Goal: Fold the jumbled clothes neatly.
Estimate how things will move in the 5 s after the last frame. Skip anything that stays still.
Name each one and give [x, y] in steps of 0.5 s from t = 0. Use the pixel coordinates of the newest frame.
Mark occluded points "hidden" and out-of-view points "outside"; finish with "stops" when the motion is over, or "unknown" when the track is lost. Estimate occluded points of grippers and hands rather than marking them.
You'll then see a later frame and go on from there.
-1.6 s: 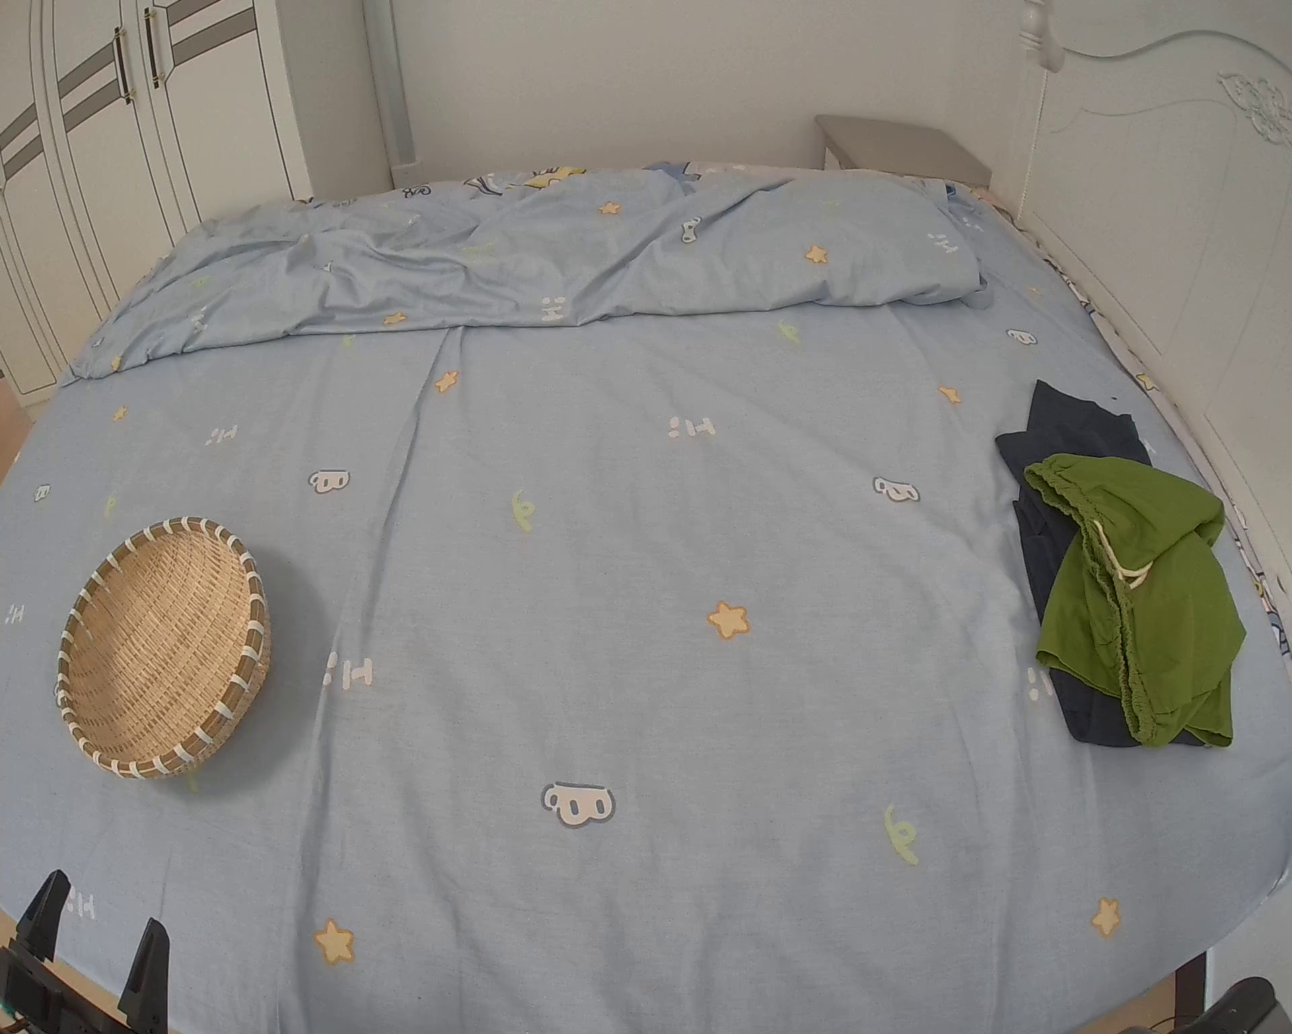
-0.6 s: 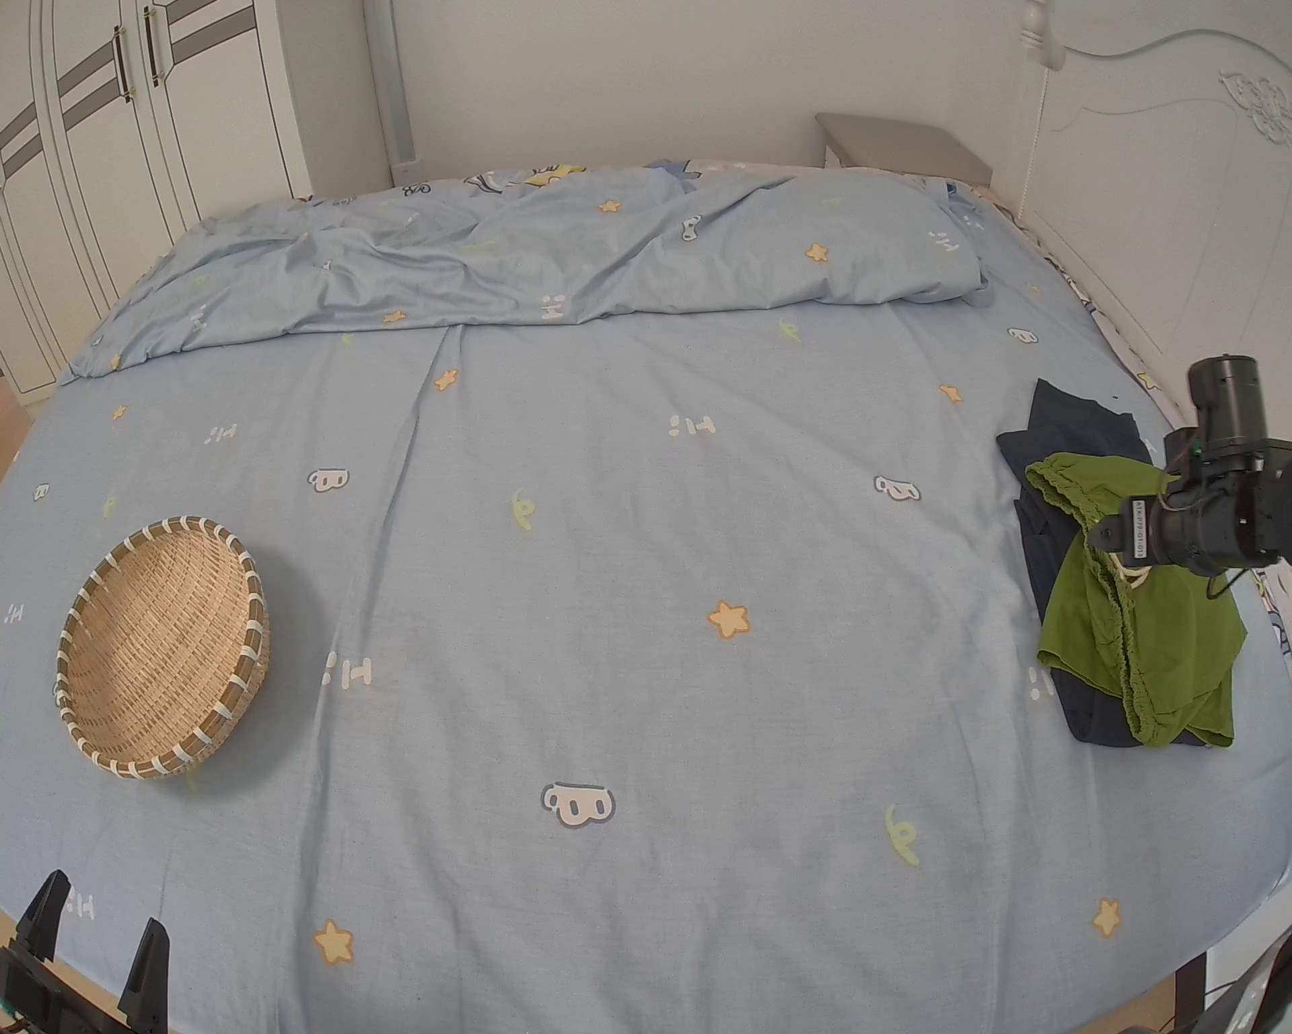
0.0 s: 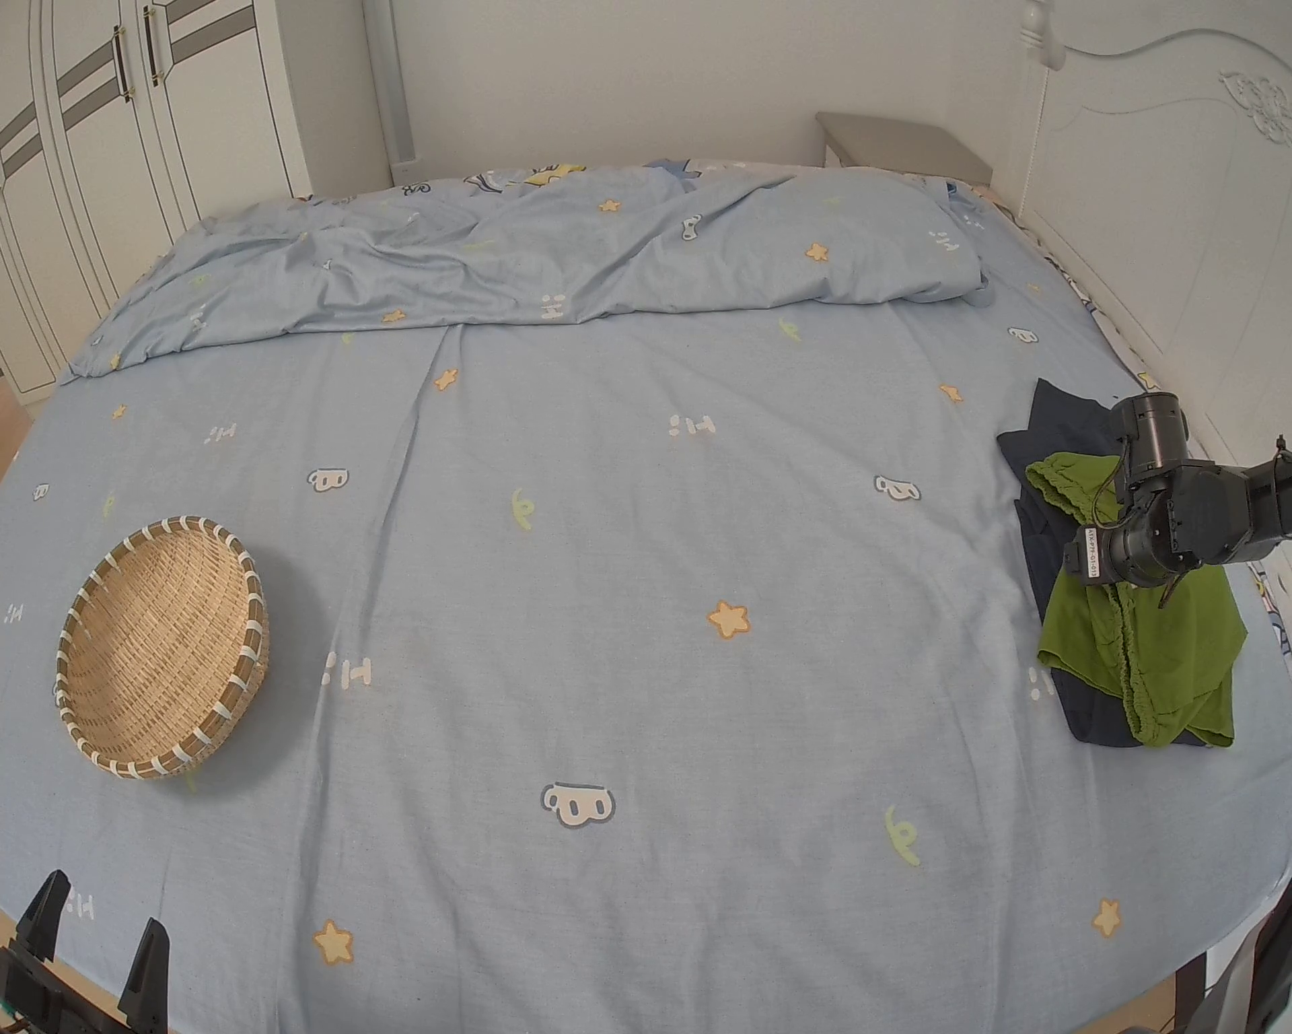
green drawstring shorts: [1141, 590] [1141, 592] [1137, 590] [1097, 588] [988, 608] [839, 643] [787, 668] [775, 677] stops
robot's left gripper: [91, 917] [91, 917] [91, 917] [91, 917] [91, 917] [91, 917] [91, 917] [83, 914] [109, 833] [299, 766] [439, 825]
robot's right gripper: [1112, 557] [1104, 566] [1111, 547] [1055, 455] [876, 436] [627, 451] [566, 539] [694, 534] [876, 535] [970, 560] [1017, 577]

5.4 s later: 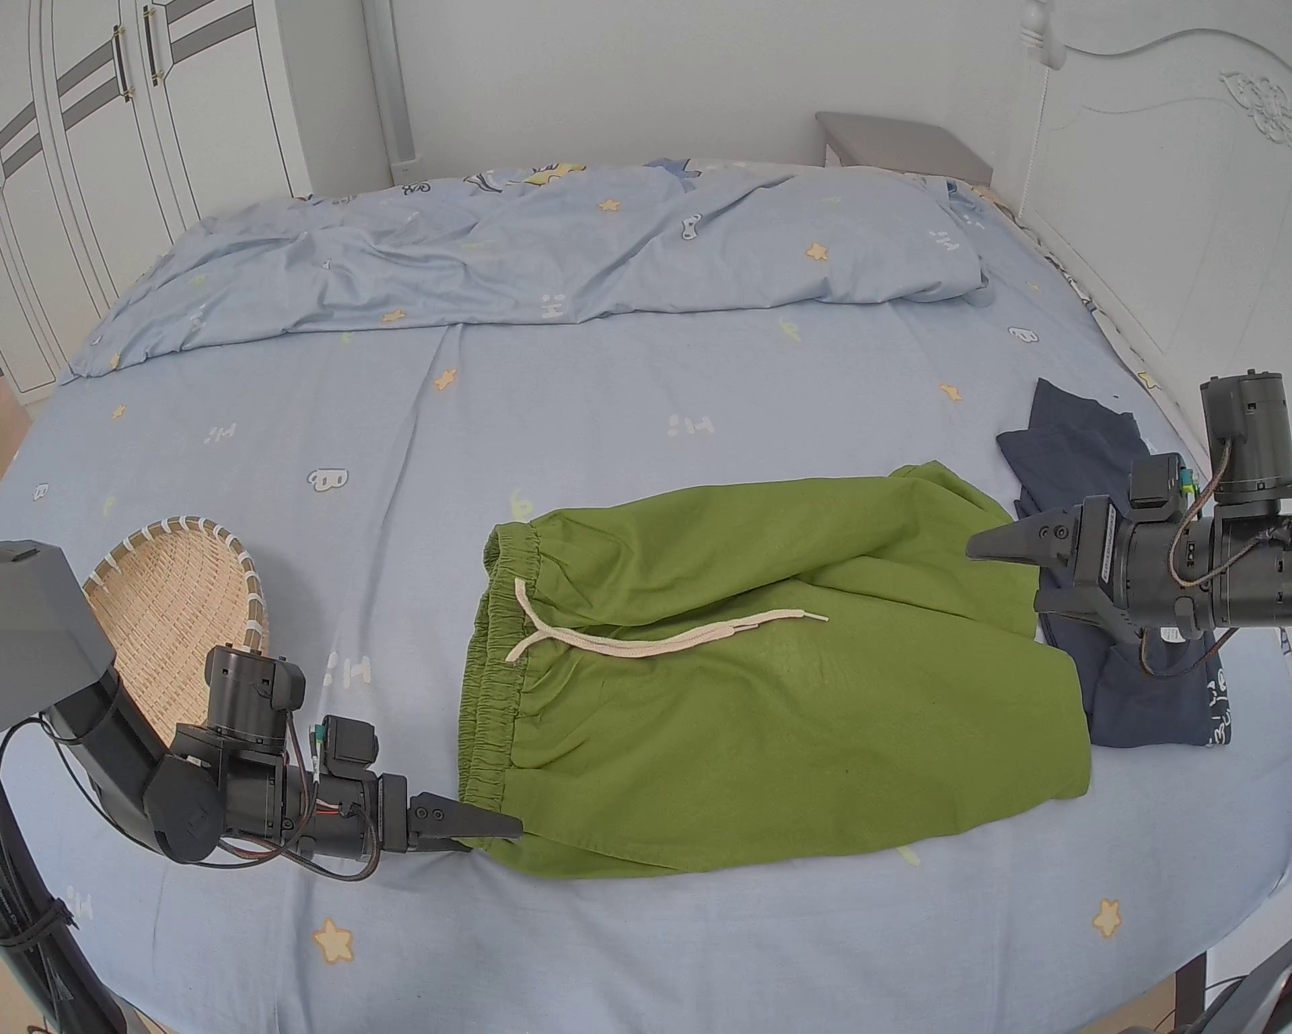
green drawstring shorts: [775, 677] [769, 681] [755, 689] [746, 695] [741, 699] [741, 699] [741, 699] [741, 698] [734, 707] [717, 736] [701, 776]
robot's left gripper: [456, 825] [455, 820] [379, 837] [365, 814] [365, 798] [364, 792] [365, 793] [363, 791] [359, 791] [314, 871] [313, 960]
robot's right gripper: [1027, 575] [1026, 582] [1022, 714] [1061, 844] [1065, 865] [1035, 866] [1020, 856] [1034, 846] [1042, 845] [1042, 875] [1048, 917]

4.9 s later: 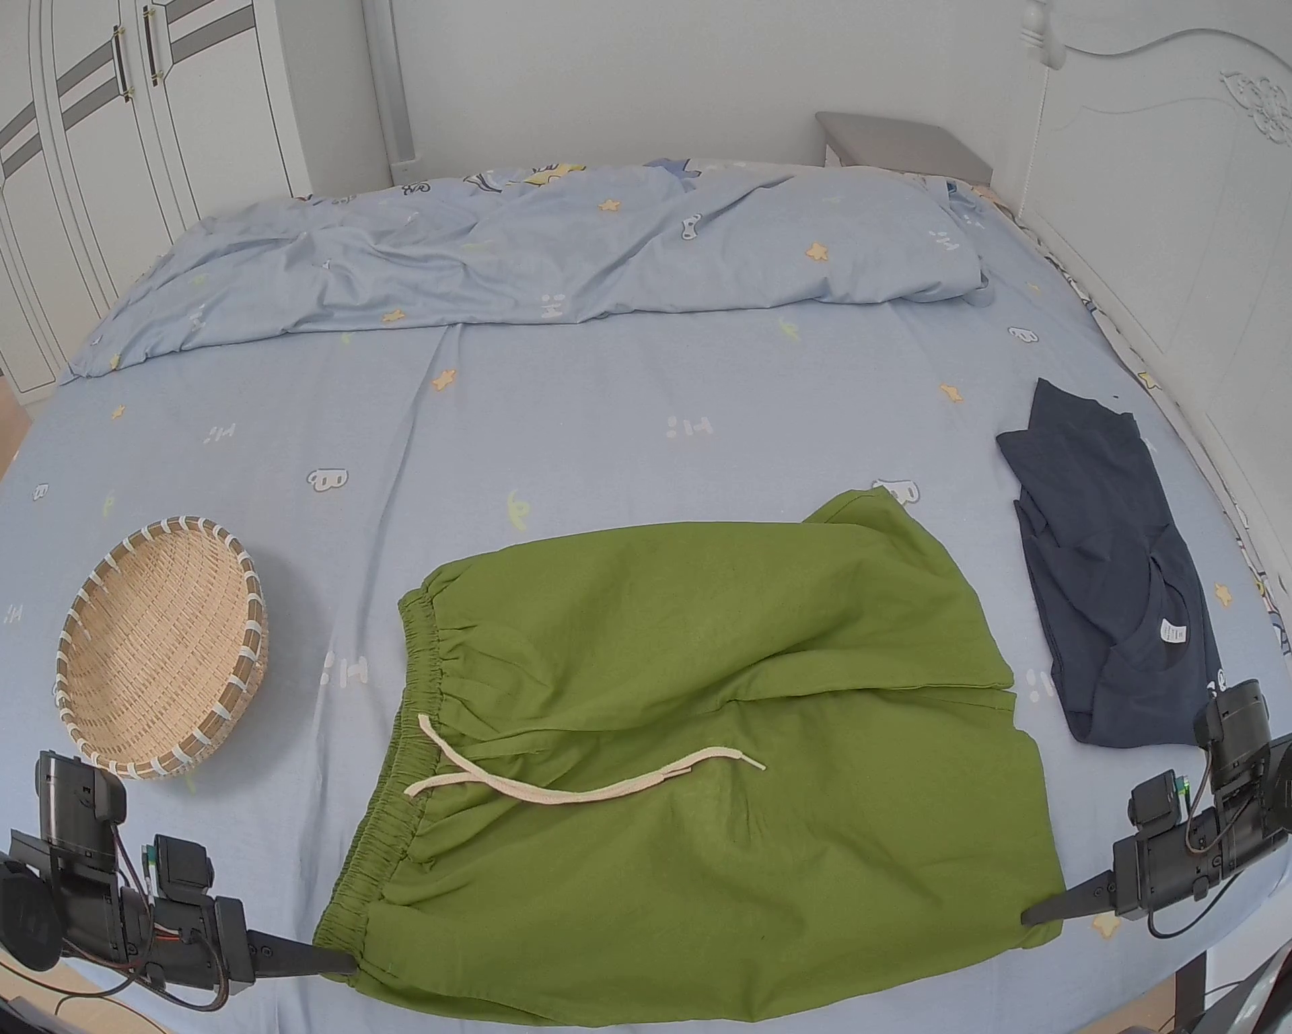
green drawstring shorts: [702, 773] [697, 786] [689, 790] stops
robot's left gripper: [312, 953] [305, 962] [301, 971] [305, 979] [277, 914] [283, 613] [356, 552] [388, 601] [389, 614] [399, 607] [395, 586]
robot's right gripper: [1048, 907] [1040, 946] [1025, 970] [1024, 966] [1045, 902] [1081, 607] [1011, 434] [987, 450] [982, 453] stops

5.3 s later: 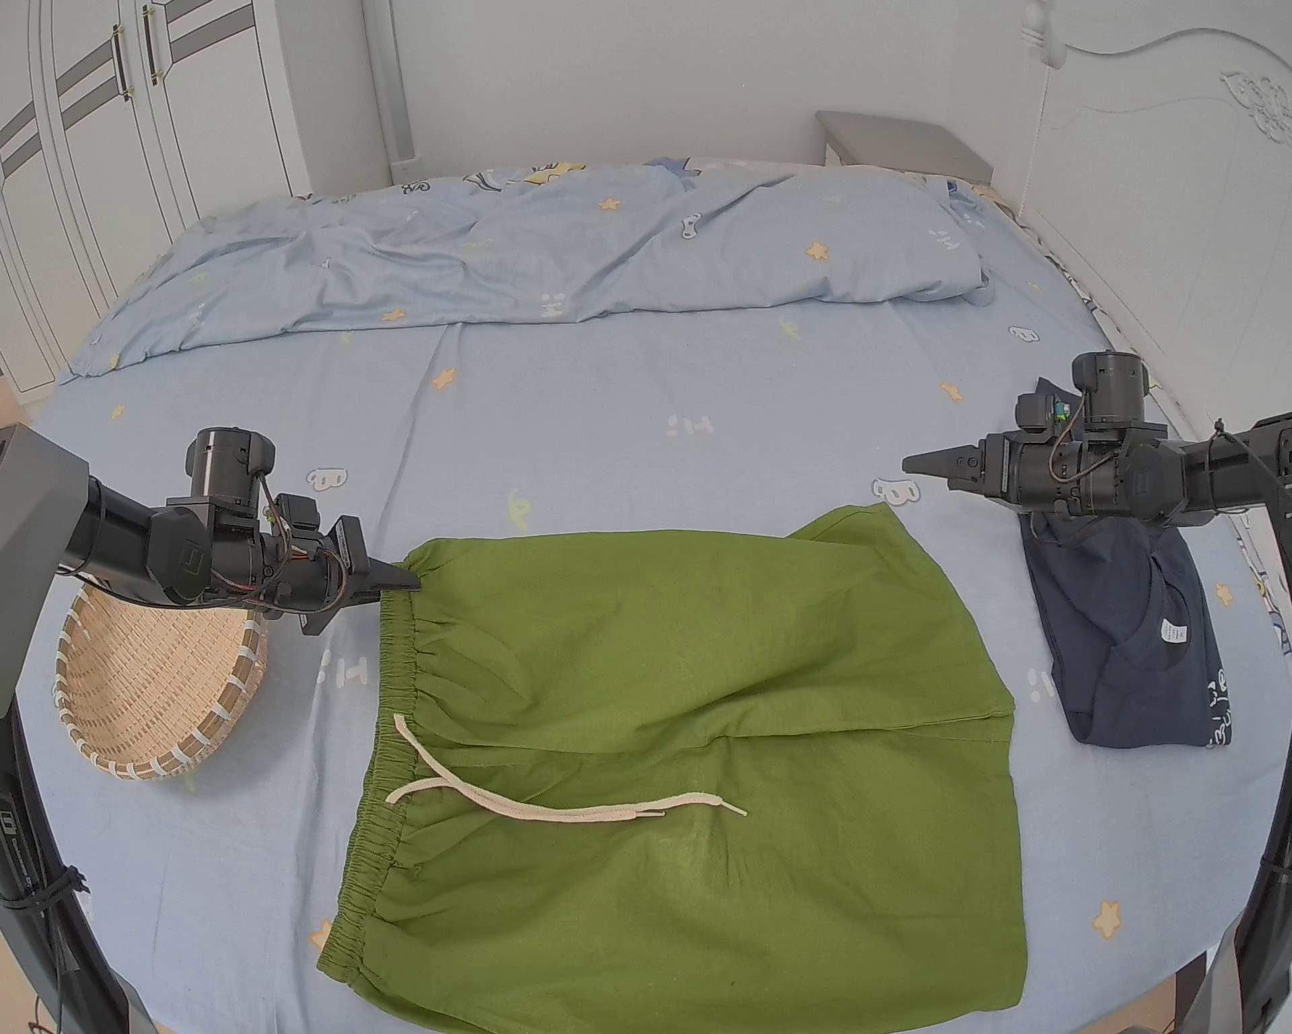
green drawstring shorts: [680, 786] [680, 786] [680, 783] [680, 778] [684, 743] [682, 739] [684, 753] stops
robot's left gripper: [385, 578] [383, 581] [385, 581] [385, 566] [375, 530] [370, 521] [374, 525] [361, 576] [326, 832] [315, 913] [336, 908]
robot's right gripper: [943, 476] [896, 516] [890, 519] [906, 507] [934, 462] [927, 458] [926, 463] [983, 501] [1046, 653] [1048, 696] [1054, 689]

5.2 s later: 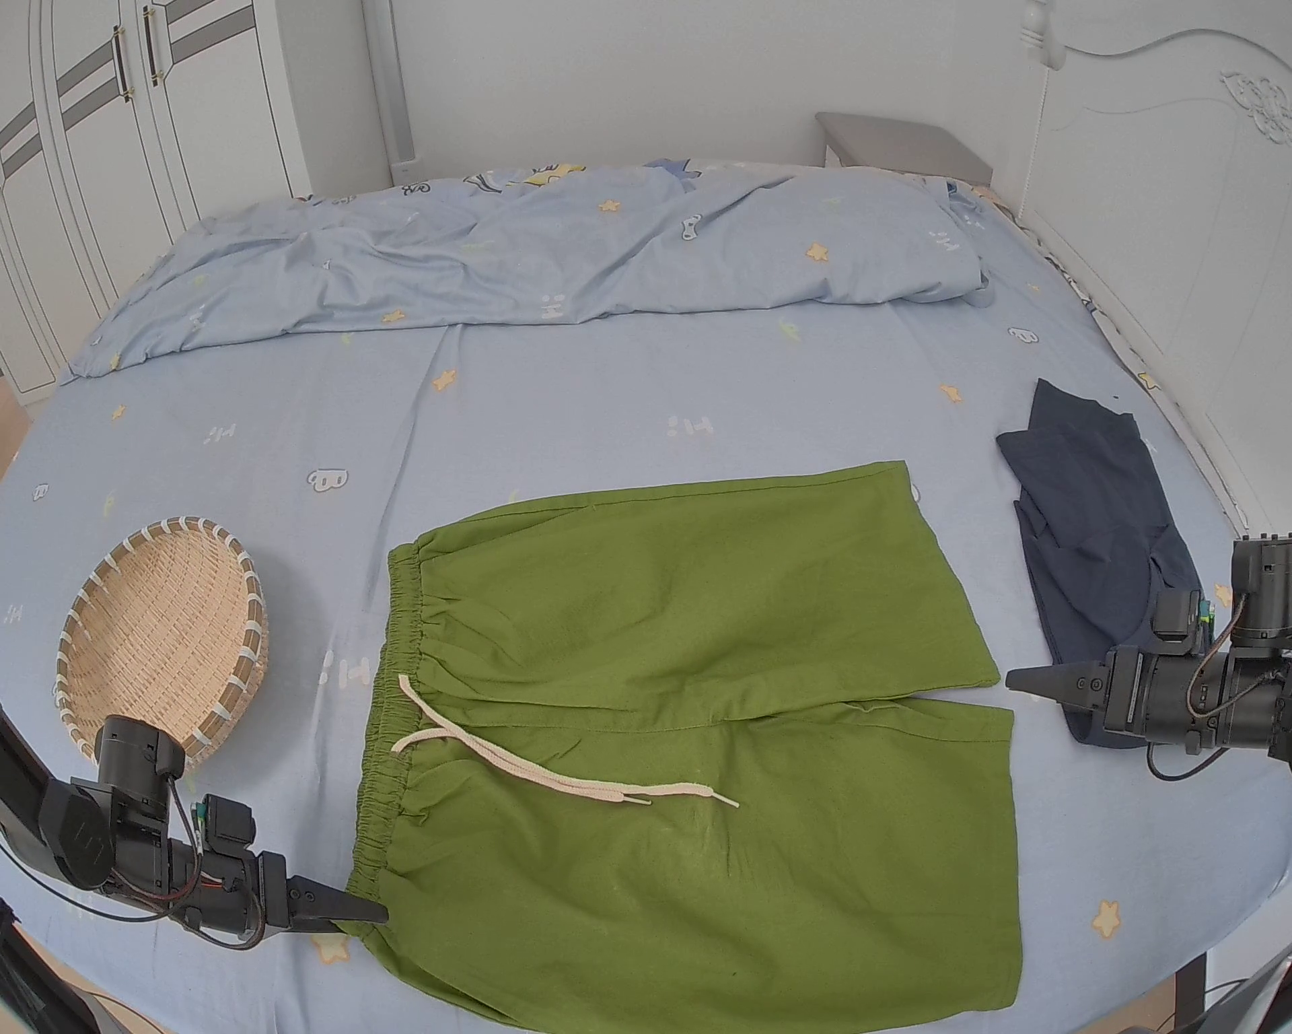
green drawstring shorts: [684, 753] [683, 755] [682, 757] [682, 757] [682, 757] [682, 757] [683, 757] [685, 757] [688, 730] [693, 668] [700, 610]
robot's left gripper: [336, 909] [319, 917] [312, 930] [310, 922] [311, 921] [311, 921] [307, 916] [305, 916] [297, 873] [257, 673] [281, 546]
robot's right gripper: [1054, 689] [1055, 706] [1049, 873] [1023, 965] [1003, 980] [982, 988] [983, 995] [1000, 1001] [1025, 934] [1062, 695] [1038, 496]

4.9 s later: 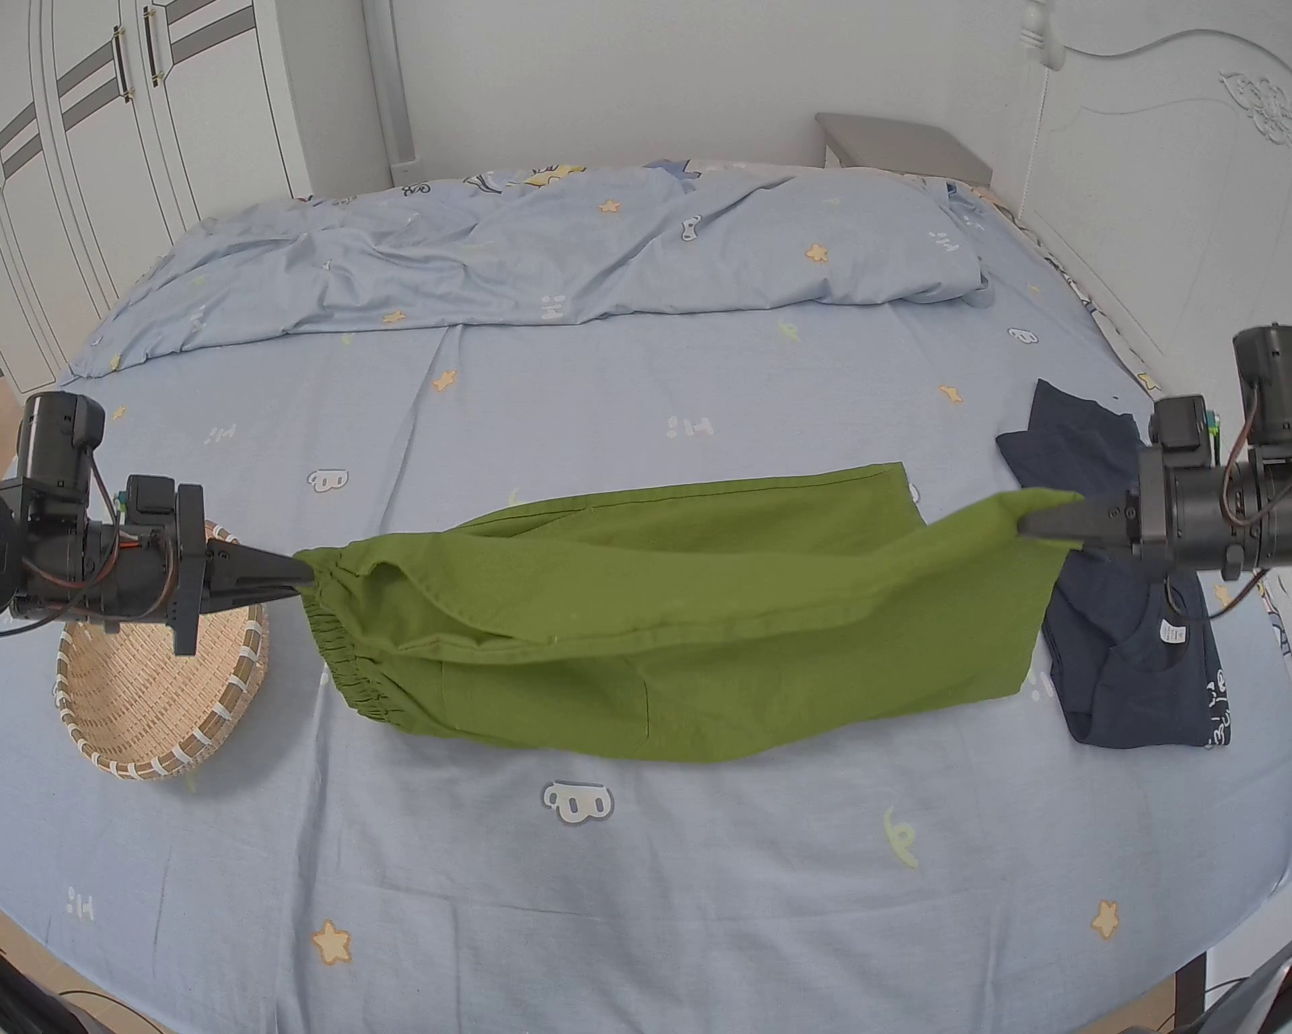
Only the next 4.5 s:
green drawstring shorts: [697, 618] [713, 580] [709, 570] [698, 581] [690, 590] [689, 596] [686, 605] [685, 600] stops
robot's left gripper: [271, 566] [318, 497] [323, 496] [330, 501] [338, 509] [340, 512] [355, 507] [408, 459] [392, 466] [338, 574]
robot's right gripper: [1050, 522] [1014, 416] [989, 398] [968, 418] [946, 445] [941, 443] [928, 478] [961, 529] [979, 509] [987, 491]

